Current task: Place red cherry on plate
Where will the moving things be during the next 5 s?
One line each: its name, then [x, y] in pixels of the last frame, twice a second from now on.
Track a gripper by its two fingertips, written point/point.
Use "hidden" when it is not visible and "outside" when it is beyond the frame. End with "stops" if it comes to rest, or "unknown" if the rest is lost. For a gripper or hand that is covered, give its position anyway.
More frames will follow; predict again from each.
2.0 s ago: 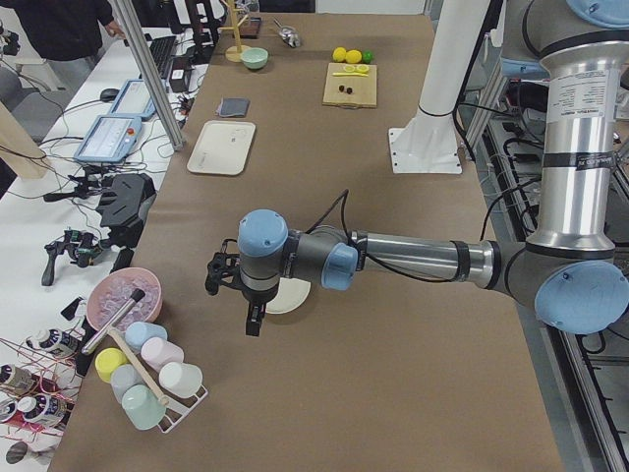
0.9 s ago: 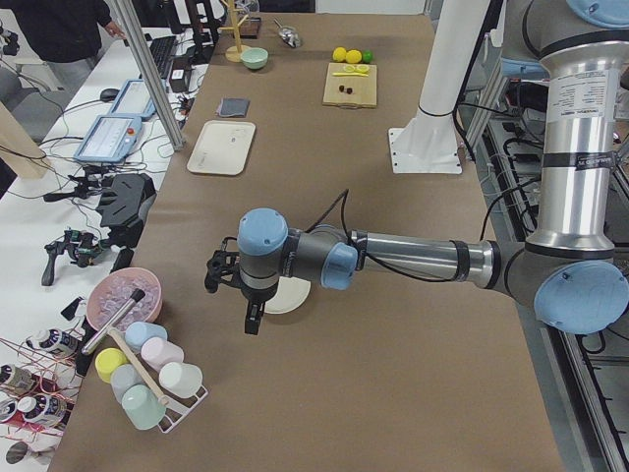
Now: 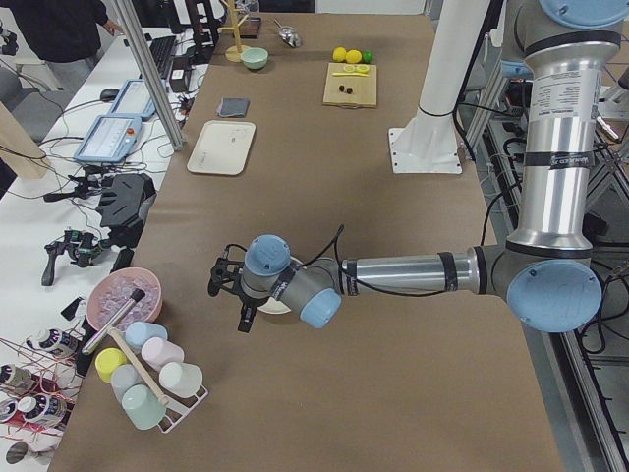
cream round plate: [279, 288] [279, 286] [279, 283] [278, 279] [267, 266] [259, 227] [256, 161] [275, 152] [294, 144] stops
robot's left gripper: [243, 324]/[252, 292] [263, 317]/[270, 289] [272, 319]/[278, 294] [276, 313]/[277, 309] [263, 298]/[264, 296] [238, 251]/[238, 249] [253, 184]/[253, 183] [285, 157]/[285, 156] [298, 159]/[298, 159] [295, 160]/[294, 154] [263, 180]/[263, 159]
robot's right gripper: outside outside outside outside outside outside outside outside outside outside [311, 9]/[314, 4]

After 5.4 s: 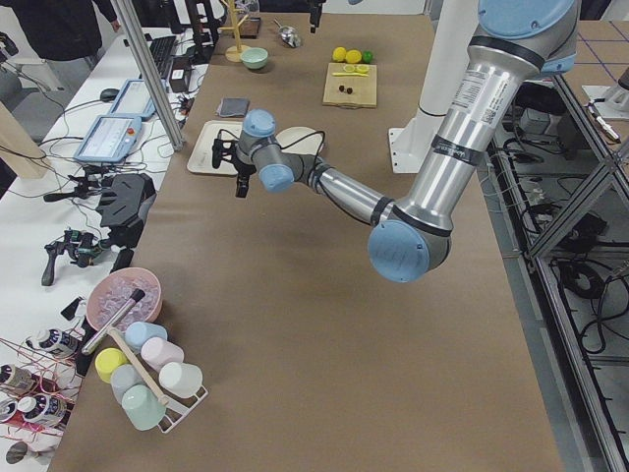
dark red cherry: [341, 88] [341, 88] [341, 88] [341, 88] [341, 87] [338, 87] [324, 92] [310, 96] [300, 119] [299, 132] [299, 136]
dark red cherry: [349, 90] [349, 90] [349, 90] [349, 90] [348, 90] [344, 91] [331, 97] [317, 103] [308, 125] [307, 138] [307, 141]
robot's left gripper: [234, 200]/[237, 176] [222, 214]/[229, 190] [225, 223]/[232, 199] [225, 223]/[233, 199] [225, 223]/[233, 198] [226, 225]/[234, 201] [226, 226]/[233, 202] [226, 231]/[233, 206] [228, 235]/[234, 211] [228, 238]/[234, 213] [230, 243]/[236, 218]
robot's right gripper: [313, 39]/[317, 33] [325, 70]/[330, 63] [337, 81]/[341, 73] [339, 88]/[342, 79] [340, 89]/[341, 85] [337, 86]/[338, 84] [323, 80]/[324, 78] [304, 101]/[305, 99] [294, 122]/[296, 120] [296, 133]/[297, 131] [293, 137]/[297, 129]

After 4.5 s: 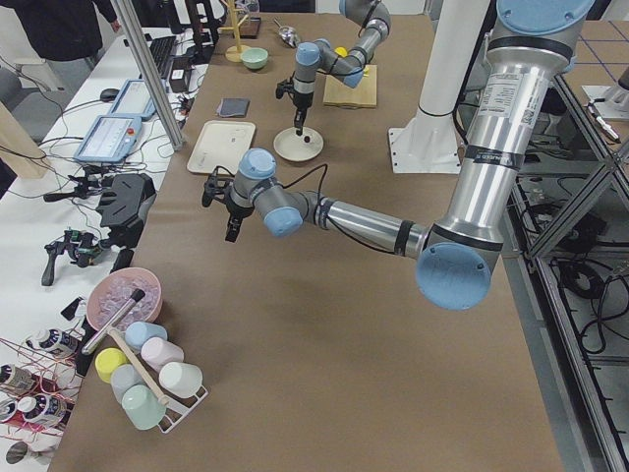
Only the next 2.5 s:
robot's left gripper: [228, 239]/[234, 214] [230, 244]/[236, 219] [228, 267]/[236, 241] [225, 296]/[236, 266] [234, 324]/[243, 292] [242, 320]/[248, 285]
robot's right gripper: [296, 134]/[297, 131] [293, 137]/[297, 128] [283, 109]/[289, 97] [291, 56]/[292, 45] [306, 17]/[307, 8] [315, 9]/[316, 0]

